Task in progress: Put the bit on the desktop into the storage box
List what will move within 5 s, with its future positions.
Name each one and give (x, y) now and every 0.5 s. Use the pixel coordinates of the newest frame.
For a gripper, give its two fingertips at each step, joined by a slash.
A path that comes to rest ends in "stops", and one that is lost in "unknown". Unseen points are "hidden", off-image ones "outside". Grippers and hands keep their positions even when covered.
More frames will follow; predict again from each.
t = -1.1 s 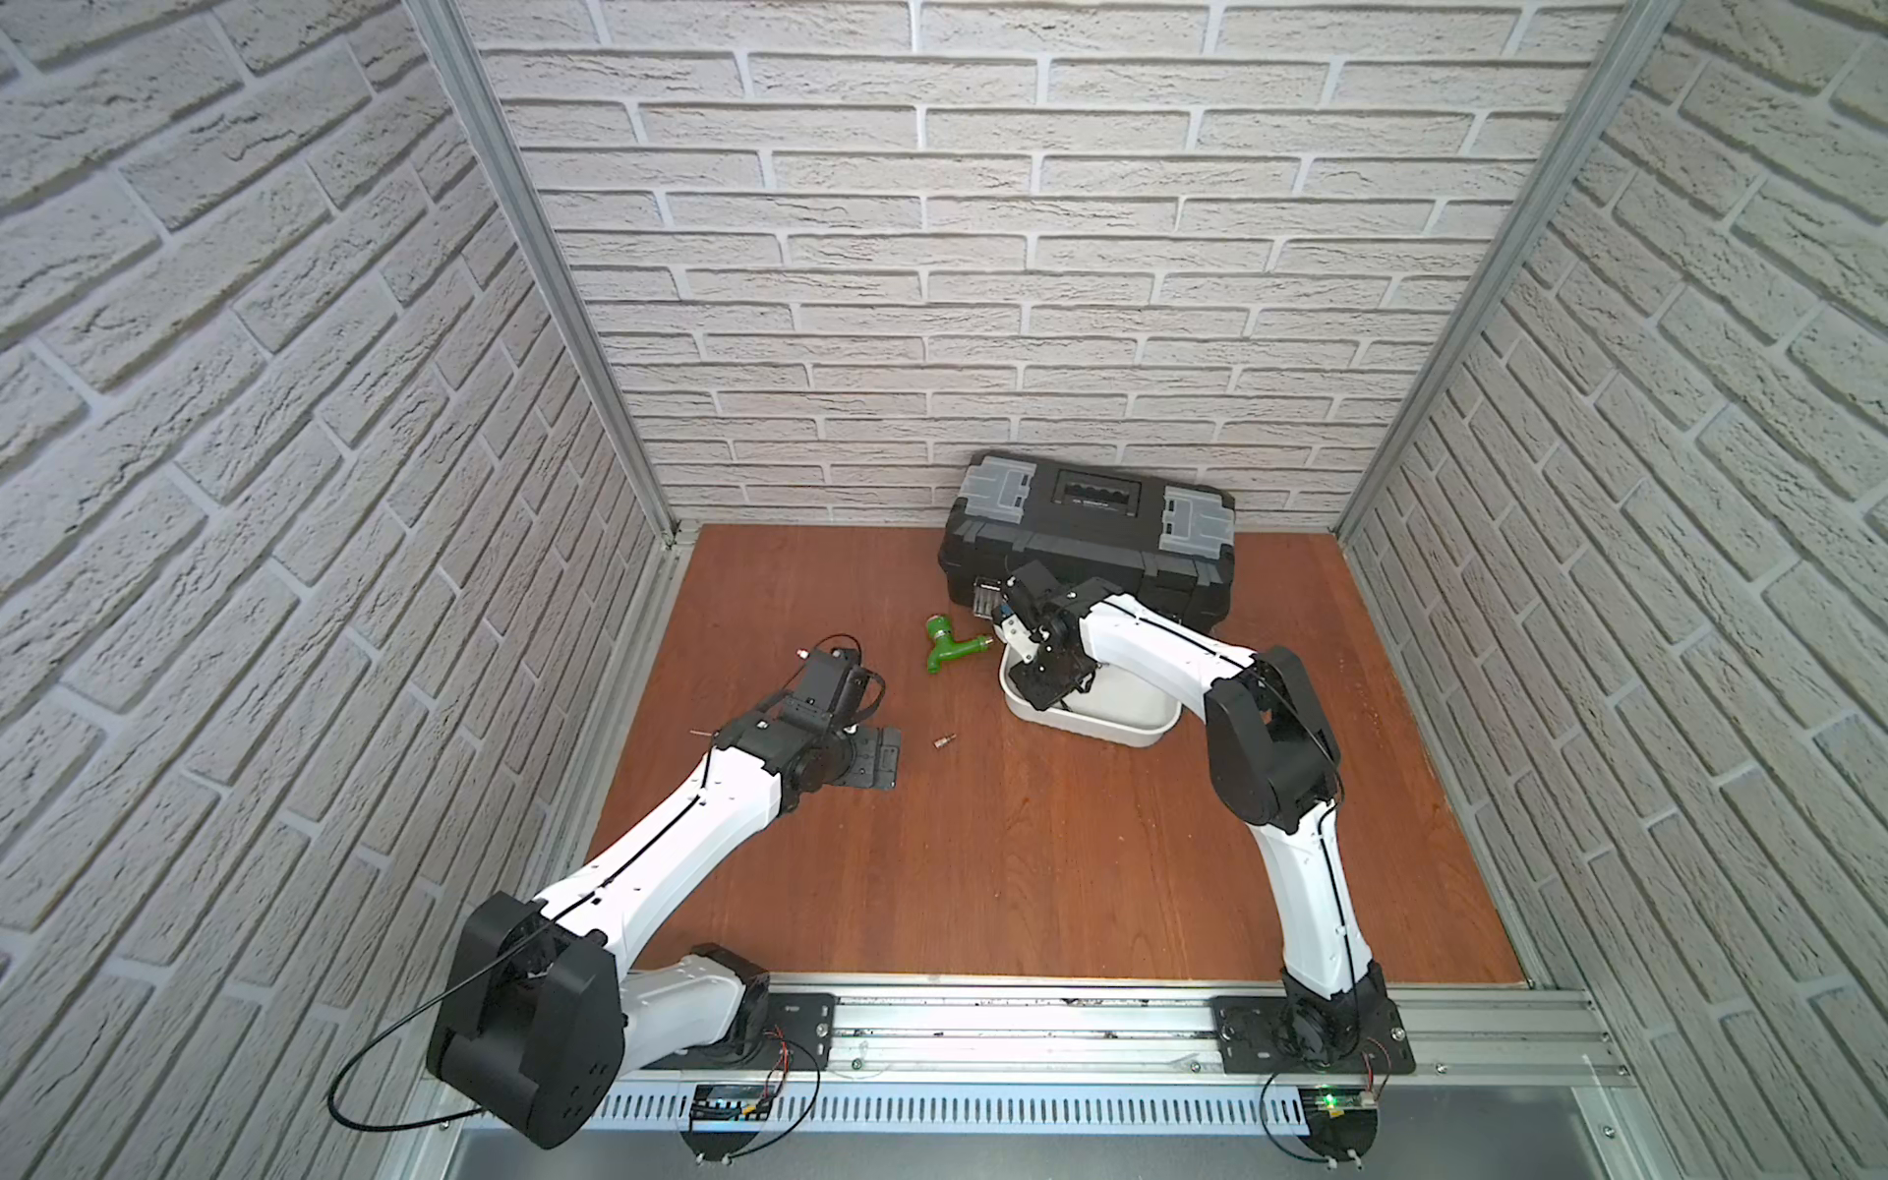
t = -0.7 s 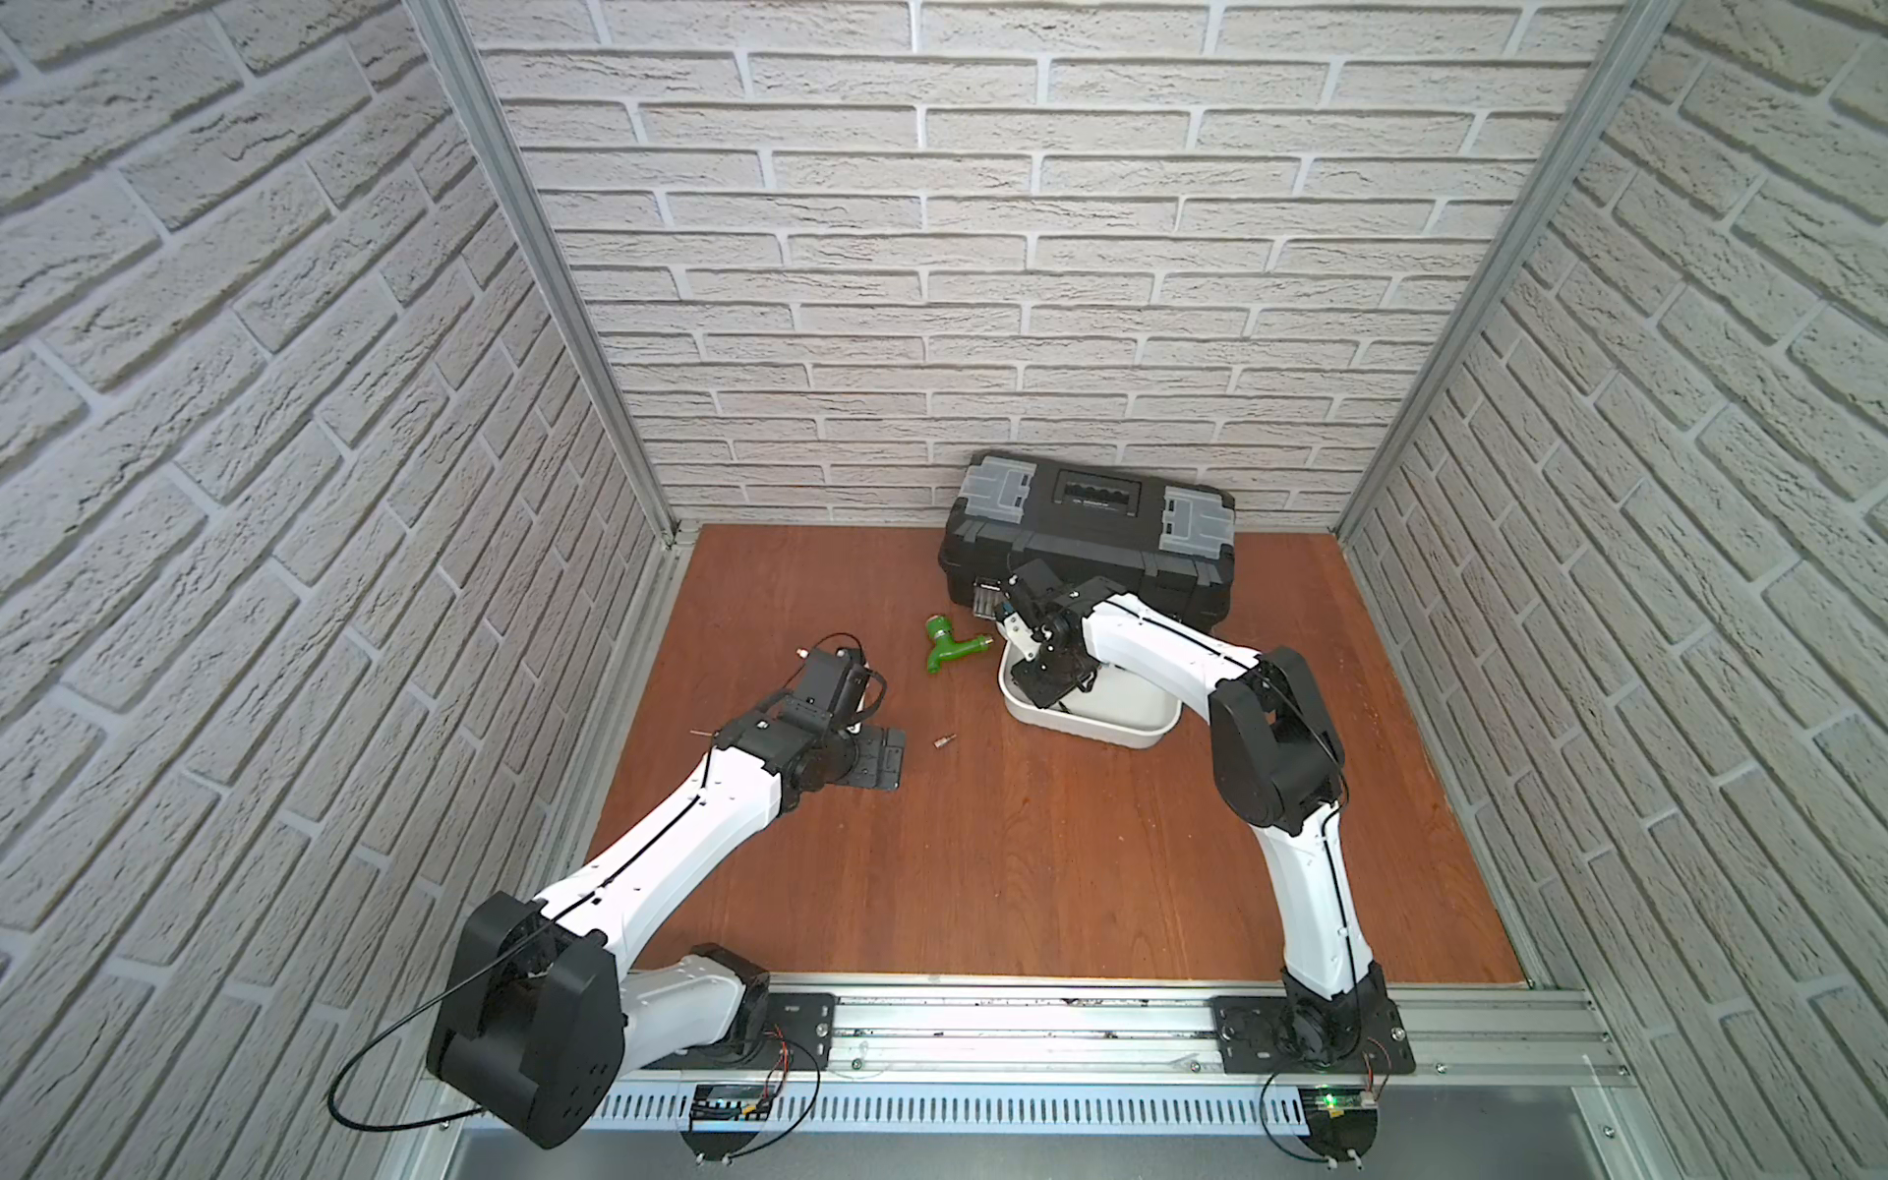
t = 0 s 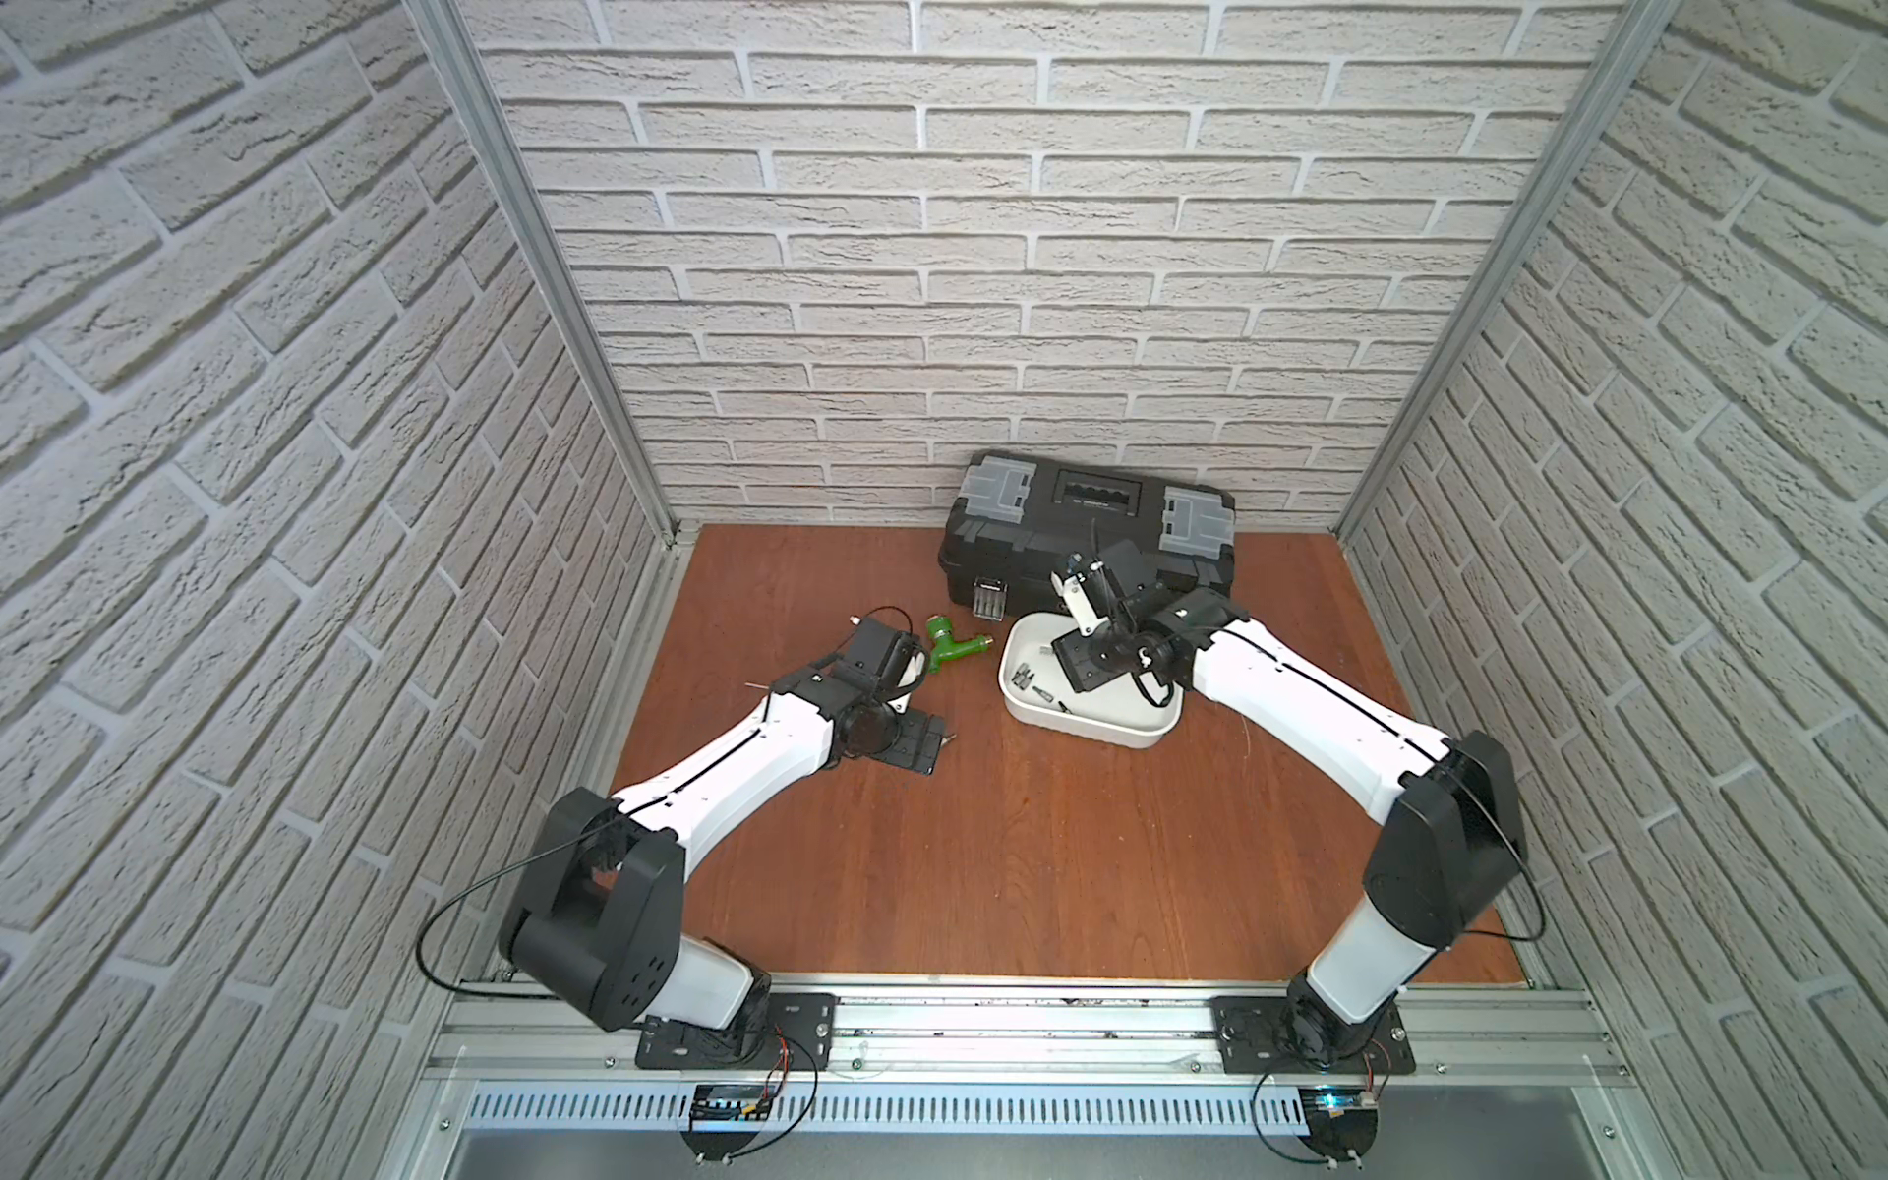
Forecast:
left gripper: (932, 770)/(944, 729) (950, 755)/(965, 714) (953, 749)/(971, 714) (953, 751)/(971, 717) (953, 752)/(971, 720) (985, 724)/(1005, 689) (1017, 696)/(1039, 658) (1049, 678)/(1074, 643) (1067, 678)/(1093, 646) (1066, 691)/(1090, 661) (1066, 698)/(1092, 667)
right gripper: (1074, 690)/(1056, 646) (1139, 708)/(1130, 658) (1195, 720)/(1192, 670) (1196, 723)/(1198, 671) (1198, 726)/(1204, 673) (1204, 727)/(1209, 671) (1210, 728)/(1214, 670) (1217, 732)/(1220, 671) stops

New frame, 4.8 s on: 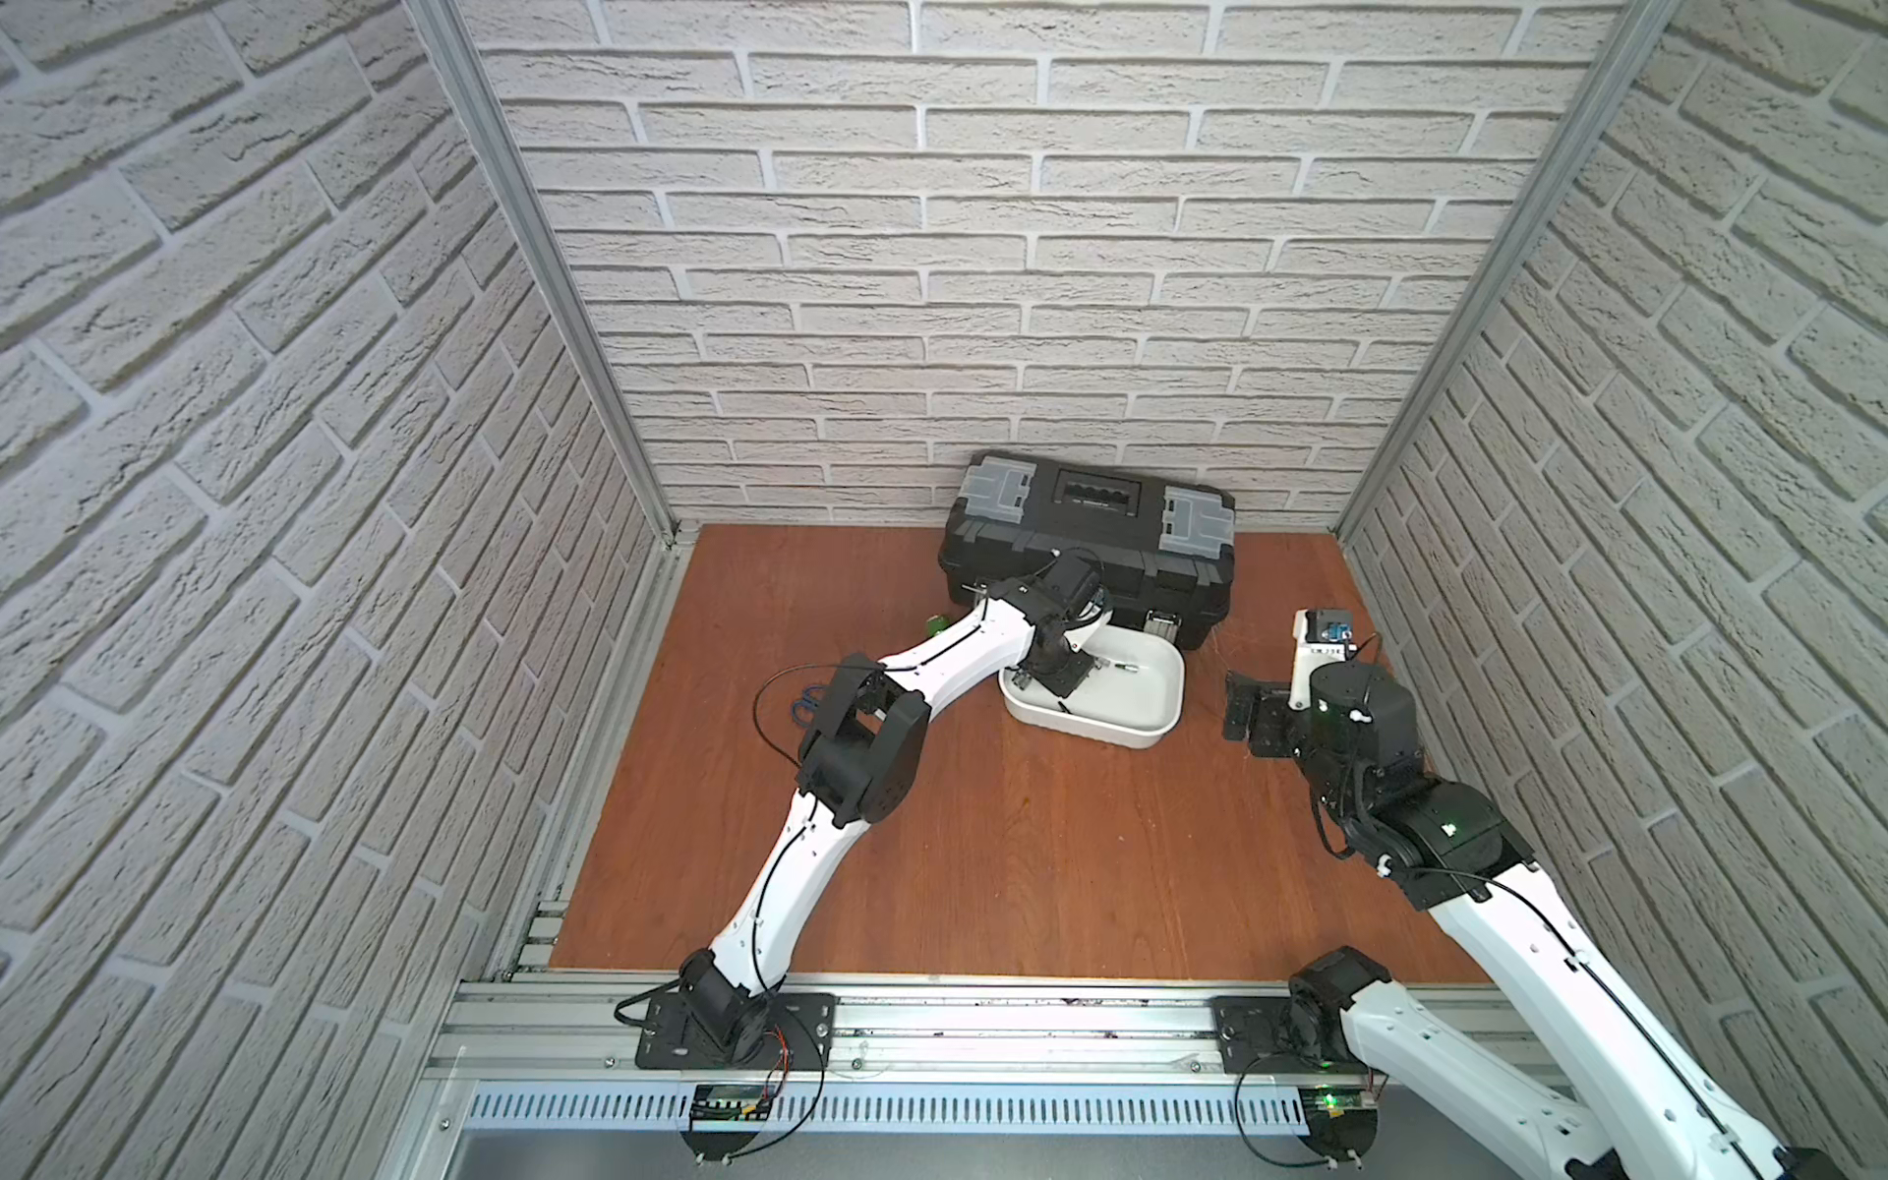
left gripper: (1065, 696)/(1089, 667) (1067, 697)/(1095, 663) (1054, 690)/(1085, 651) (969, 708)/(989, 666) (884, 727)/(894, 681) (822, 758)/(830, 703) (804, 770)/(803, 721) (785, 773)/(782, 727) (783, 765)/(780, 724) (795, 755)/(794, 714) (804, 749)/(804, 710)
right gripper: (1227, 737)/(1227, 678) (1233, 740)/(1234, 680) (1244, 742)/(1249, 679) (1234, 756)/(1238, 702) (1225, 770)/(1226, 725) (1207, 758)/(1210, 714) (1195, 744)/(1195, 702) stops

